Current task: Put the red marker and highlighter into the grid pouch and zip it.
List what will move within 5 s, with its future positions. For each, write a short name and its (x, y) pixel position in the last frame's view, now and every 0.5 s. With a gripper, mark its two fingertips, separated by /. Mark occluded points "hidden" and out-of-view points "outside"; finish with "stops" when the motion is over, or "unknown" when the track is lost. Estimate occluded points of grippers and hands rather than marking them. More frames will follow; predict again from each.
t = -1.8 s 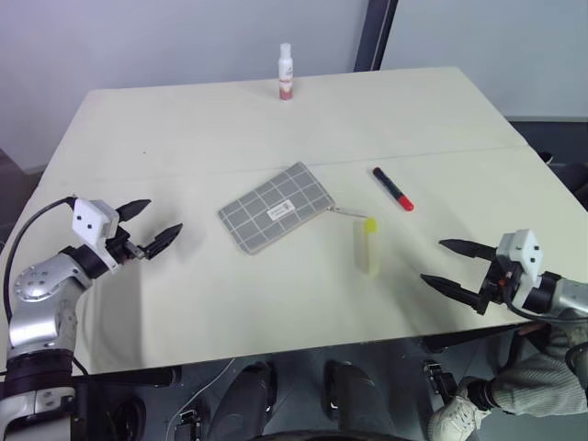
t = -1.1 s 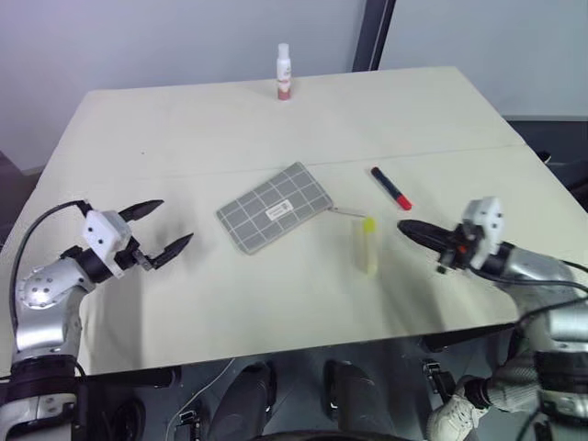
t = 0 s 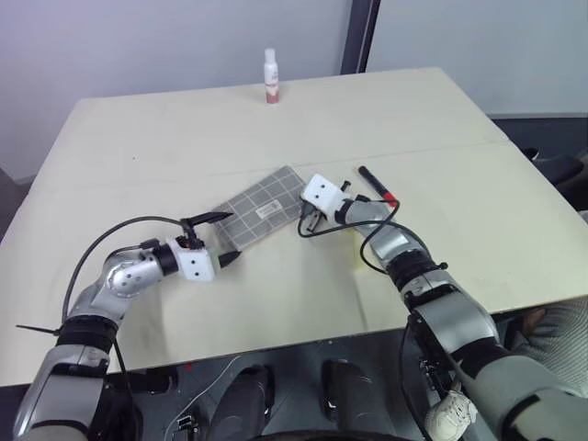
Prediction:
gray grid pouch: (261, 209) (260, 206) (258, 203) (259, 204) (259, 202) (263, 199) (274, 200) stops
yellow highlighter: (359, 243) (359, 243) (359, 243) (359, 243) (359, 243) (362, 243) (368, 243) (370, 243) (368, 243) (369, 244) (360, 231)
left gripper: (233, 213)/(242, 252) (240, 217)/(242, 243) (245, 226)/(243, 234) (243, 225)/(243, 235) (243, 225)/(242, 234) (250, 221)/(249, 230) (257, 219)/(257, 226) stops
right gripper: (303, 198)/(301, 202) (306, 181)/(297, 193) (310, 160)/(291, 182) (328, 180)/(308, 206) (316, 194)/(307, 206) (286, 210)/(283, 214) (261, 224)/(258, 229) (266, 228)/(264, 232) (337, 191)/(311, 223) (383, 243)/(349, 262) (376, 233)/(355, 248)

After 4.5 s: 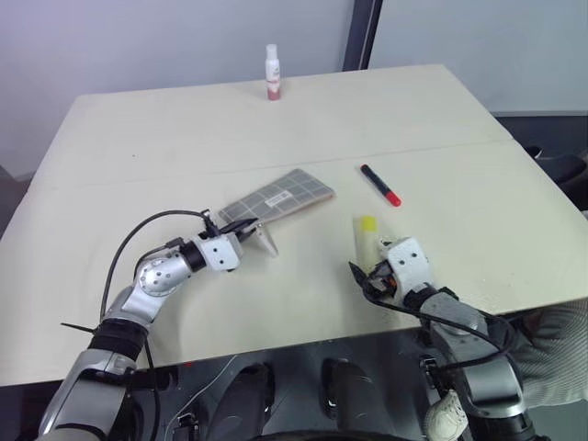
gray grid pouch: (275, 200) (278, 199) (284, 200) (291, 202) (293, 206) (301, 216) (306, 223) (303, 218) (304, 212) stops
yellow highlighter: (369, 244) (360, 231) (350, 223) (349, 225) (351, 228) (329, 230) hidden hidden hidden hidden hidden
red and black marker: (380, 185) (383, 186) (385, 187) (388, 187) (390, 187) (390, 187) (390, 187) (388, 187) (388, 187) (381, 197) (369, 213)
left gripper: (258, 219)/(257, 227) (260, 219)/(259, 227) (263, 218)/(261, 227) (265, 216)/(263, 226) (268, 221)/(266, 230) (277, 227)/(272, 237) (279, 230)/(274, 240) (274, 227)/(270, 237) (275, 224)/(271, 234) stops
right gripper: (383, 243)/(349, 262) (376, 233)/(355, 248) (367, 225)/(355, 239) (364, 224)/(354, 239) (364, 226)/(356, 240) (338, 223)/(336, 240) (332, 212)/(318, 245) (364, 203)/(338, 240) (394, 196)/(370, 213) (396, 203)/(378, 209) (385, 218)/(375, 227)

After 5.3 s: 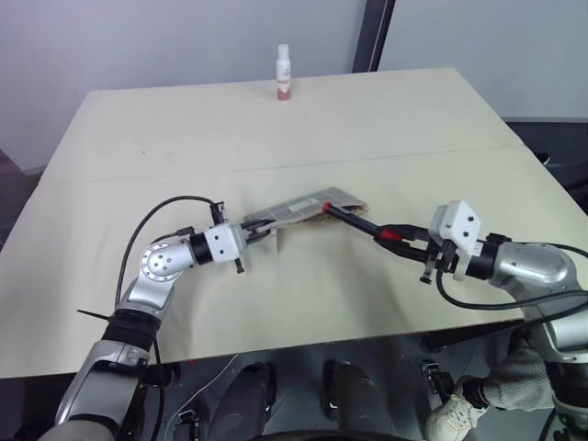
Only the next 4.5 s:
gray grid pouch: (305, 210) (310, 213) (315, 219) (319, 216) (328, 221) stops
red and black marker: (361, 222) (360, 228) (319, 229) (323, 217) hidden hidden hidden hidden hidden hidden
left gripper: (277, 220)/(273, 231) (281, 224)/(277, 234) (288, 229)/(282, 239) (290, 232)/(285, 242) (302, 234)/(298, 244) (307, 228)/(301, 238) (308, 230)/(302, 240) (306, 233)/(302, 243) (294, 222)/(295, 238) (269, 190)/(278, 235)
right gripper: (379, 227)/(373, 238) (377, 227)/(372, 238) (329, 222)/(328, 232) (348, 200)/(333, 246) (333, 252)/(315, 282) (304, 238)/(290, 252) (304, 241)/(299, 244) (347, 242)/(343, 246) (393, 243)/(385, 252) (394, 245)/(368, 275)

